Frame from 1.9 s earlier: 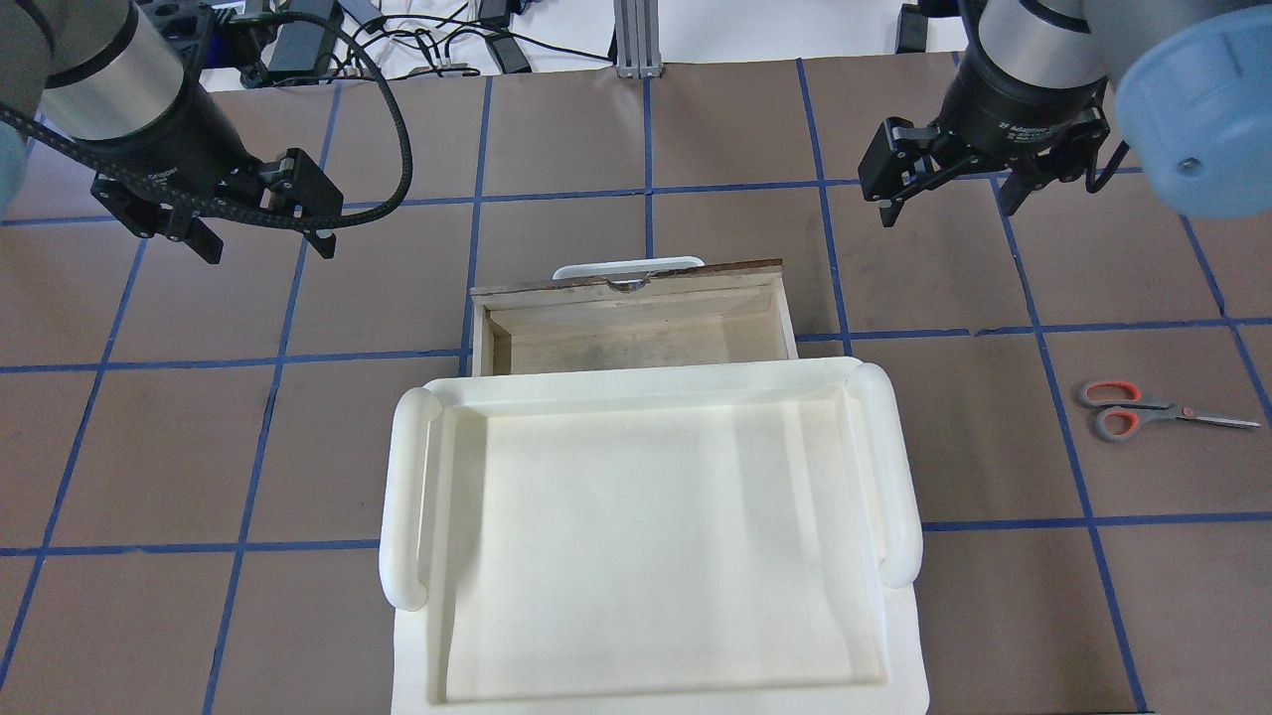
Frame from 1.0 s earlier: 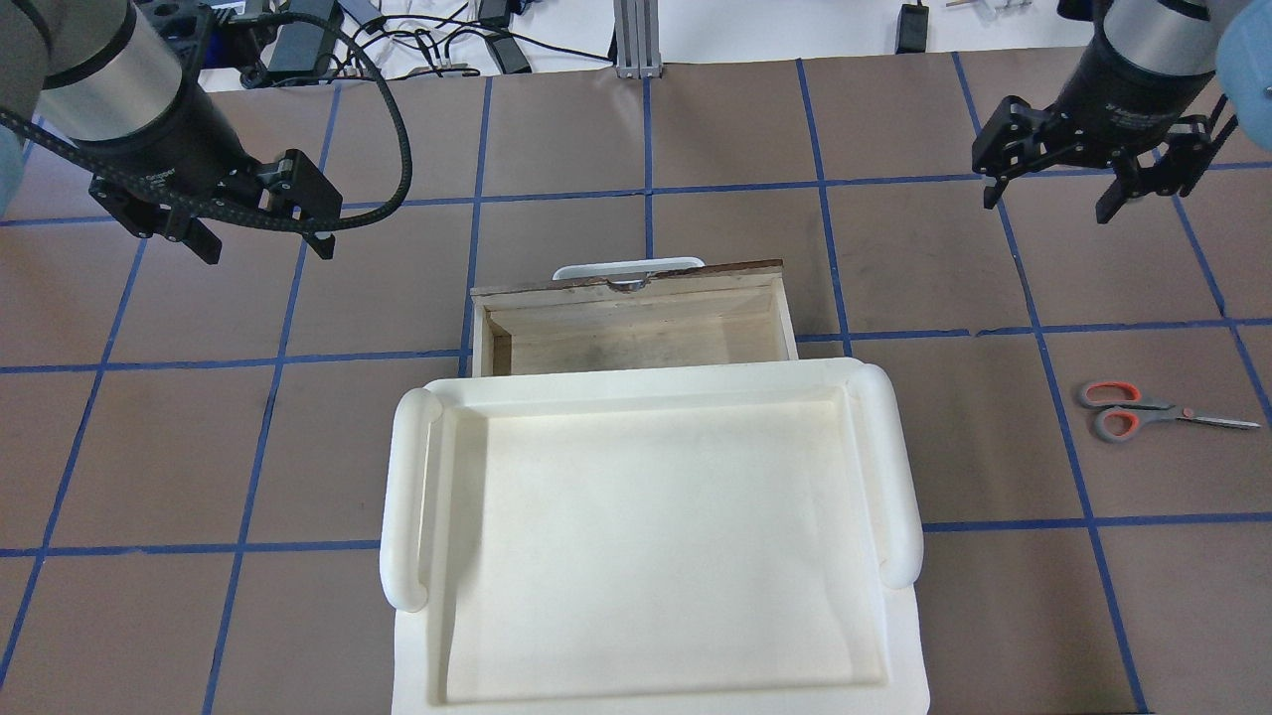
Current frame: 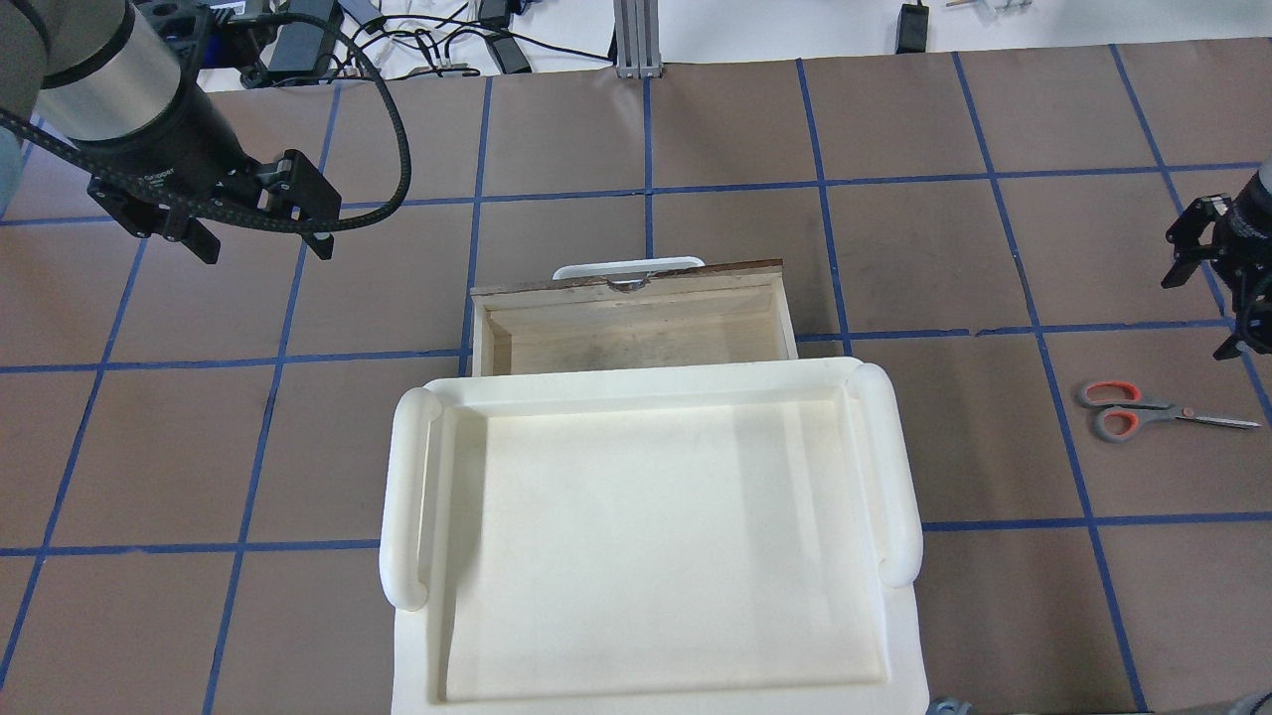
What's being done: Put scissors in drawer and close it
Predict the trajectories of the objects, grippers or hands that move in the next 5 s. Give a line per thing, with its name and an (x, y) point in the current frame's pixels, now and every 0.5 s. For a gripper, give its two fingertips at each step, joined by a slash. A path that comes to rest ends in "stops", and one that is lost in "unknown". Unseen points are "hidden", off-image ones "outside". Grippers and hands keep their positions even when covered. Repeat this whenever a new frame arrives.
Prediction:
scissors with orange and grey handles: (1163, 411) (1163, 411) (1163, 411) (1163, 411) (1163, 411) (1163, 411) (1164, 405) (1165, 395) (1167, 384) (1142, 336) (1073, 298)
robot's right gripper: (1175, 287)/(1225, 352) (1192, 333)/(1230, 400) (1180, 365)/(1213, 430) (1174, 378)/(1201, 435) (1165, 384)/(1190, 434) (1166, 385)/(1188, 431) (1160, 397)/(1181, 440) (1160, 403)/(1172, 427) (1163, 376)/(1174, 399) (1156, 317)/(1168, 340) (1079, 278)/(1090, 303)

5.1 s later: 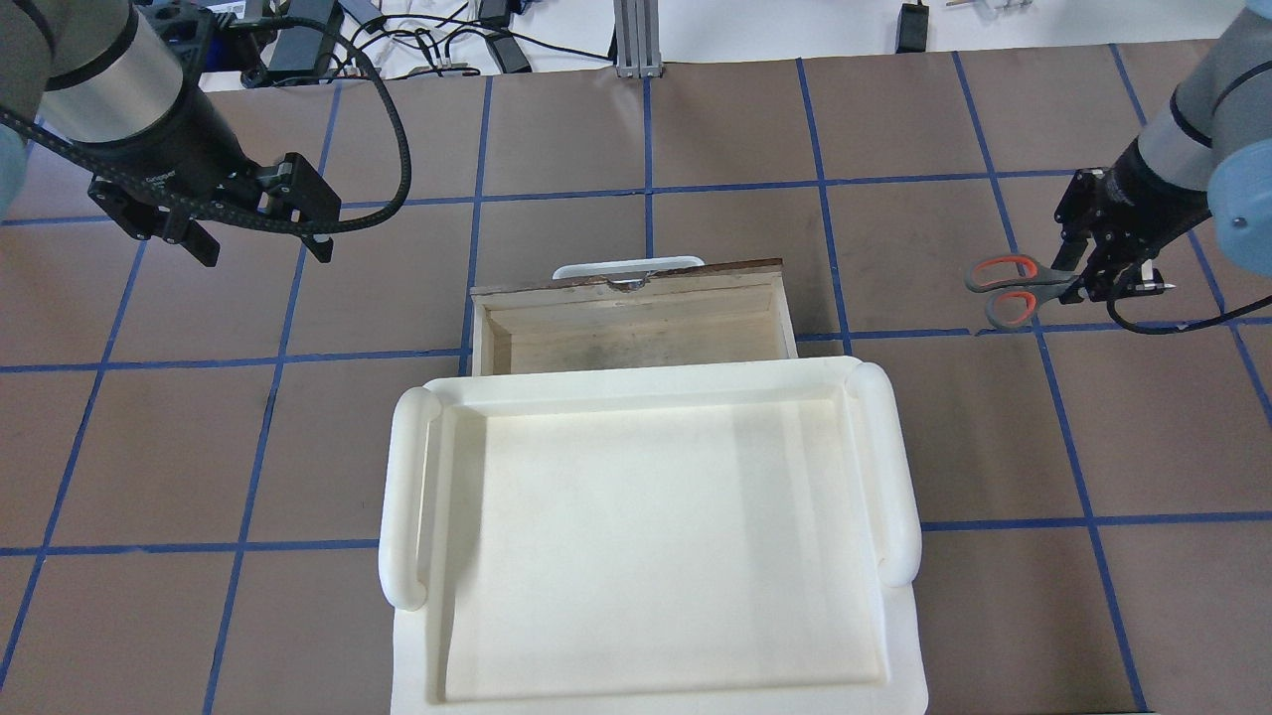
scissors with orange and grey handles: (1059, 290) (961, 264) (821, 274) (680, 283) (639, 304) (643, 330) (644, 347) (643, 356) (643, 361) (642, 367) (642, 373)
robot's left gripper: (214, 258)/(320, 253) (208, 257)/(315, 254) (208, 257)/(315, 254) (208, 258)/(315, 254) (206, 258)/(313, 255) (205, 258)/(312, 254) (206, 258)/(312, 254) (205, 257)/(313, 254) (209, 254)/(316, 249) (209, 259)/(316, 254) (190, 276)/(297, 269)
robot's right gripper: (1059, 273)/(1069, 299) (978, 220)/(988, 248) (810, 224)/(814, 253) (659, 267)/(658, 295) (644, 293)/(643, 320) (651, 319)/(651, 346) (654, 339)/(653, 365) (652, 346)/(652, 372) (652, 356)/(652, 382) (653, 362)/(653, 388) (637, 355)/(635, 396)

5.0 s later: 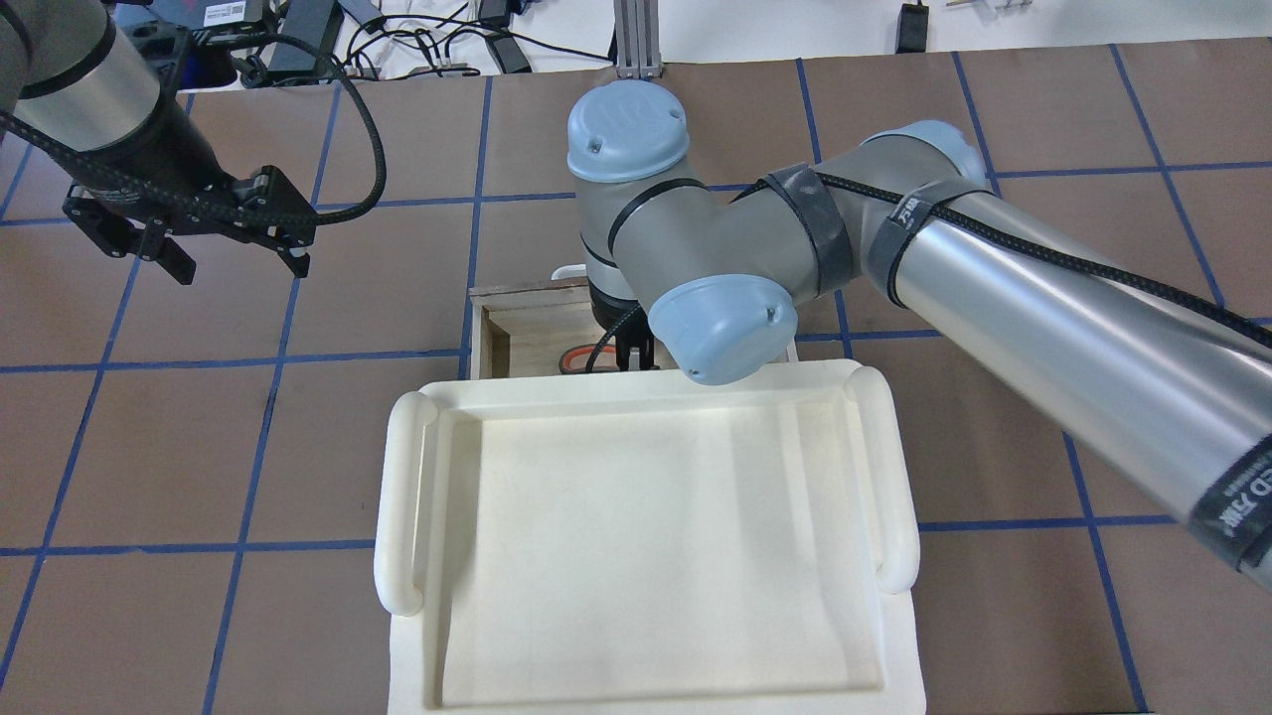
robot's left gripper: (191, 275)/(297, 268) (198, 279)/(303, 271) (204, 274)/(309, 268) (247, 220)/(350, 217) (377, 179)/(470, 176) (498, 191)/(579, 188) (554, 216)/(629, 211) (566, 240)/(639, 232) (562, 249)/(637, 242) (560, 261)/(636, 252) (563, 269)/(640, 259)
robot's right gripper: (639, 356)/(637, 397) (617, 290)/(617, 332) (706, 208)/(716, 249) (868, 153)/(907, 199) (909, 128)/(1003, 171) (894, 141)/(1005, 158) (889, 156)/(999, 158) (890, 164)/(1001, 164) stops

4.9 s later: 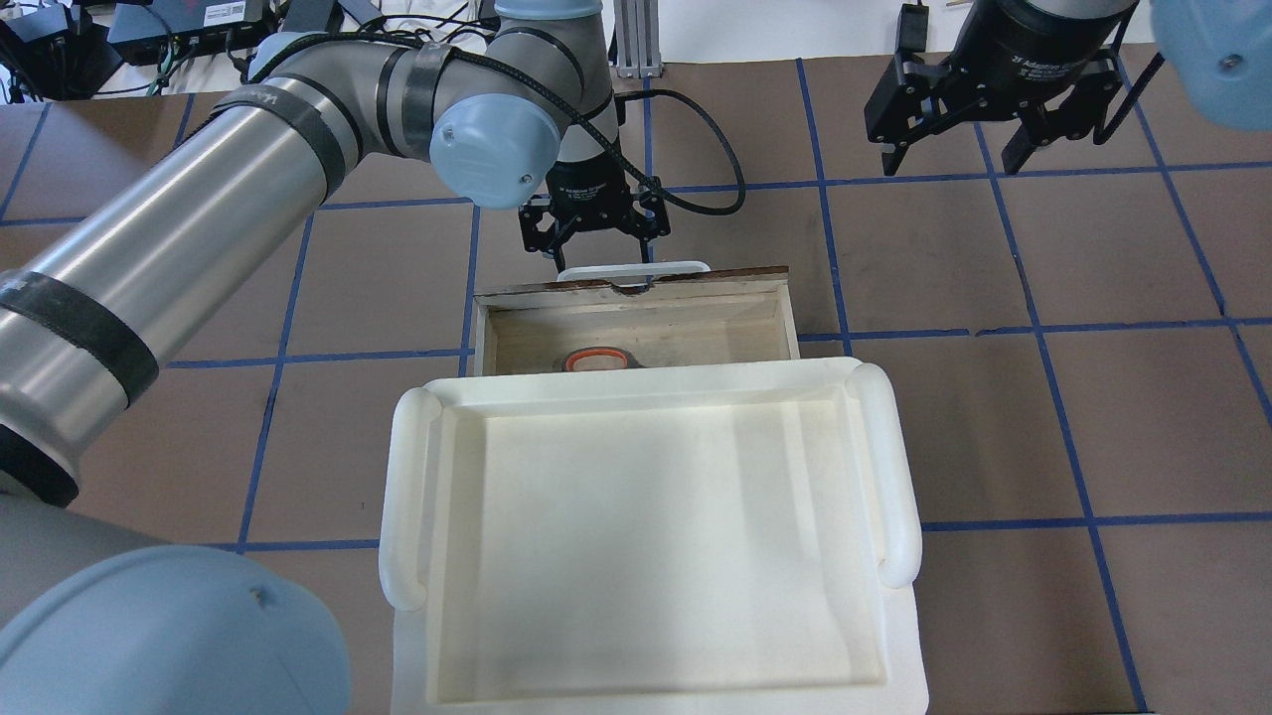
wooden drawer with white handle: (638, 344) (642, 354) (640, 362) (639, 376) (643, 395) (646, 412) (644, 427) (644, 437) hidden hidden hidden
robot's left gripper: (563, 268)/(639, 258) (566, 280)/(644, 269) (565, 290)/(644, 278) (561, 309)/(640, 296) (563, 331)/(642, 315) (567, 346)/(647, 330) (563, 362)/(643, 347) (560, 377)/(640, 363) (557, 390)/(638, 375) (556, 401)/(637, 386) (556, 403)/(637, 388)

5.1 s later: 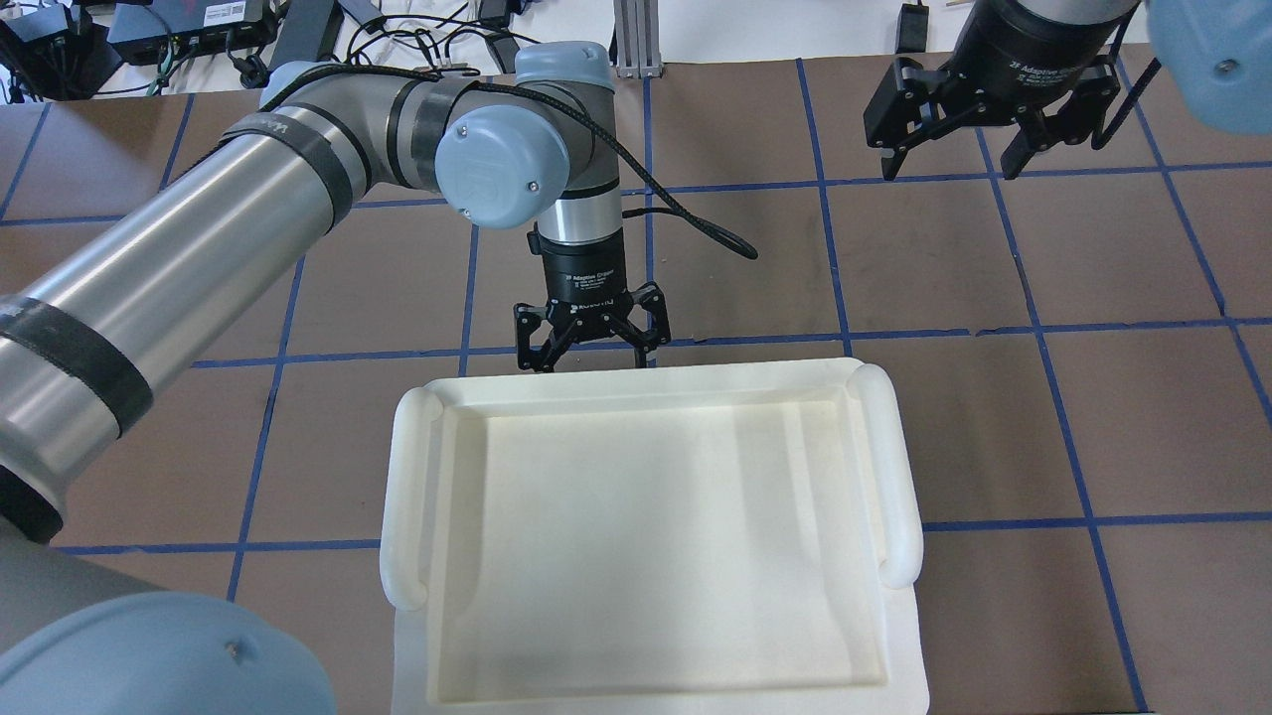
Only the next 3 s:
robot's left gripper: (555, 397)/(636, 381) (524, 302)/(606, 279) (428, 211)/(516, 199) (298, 168)/(392, 162) (239, 182)/(336, 182) (221, 188)/(323, 188) (222, 193)/(324, 191)

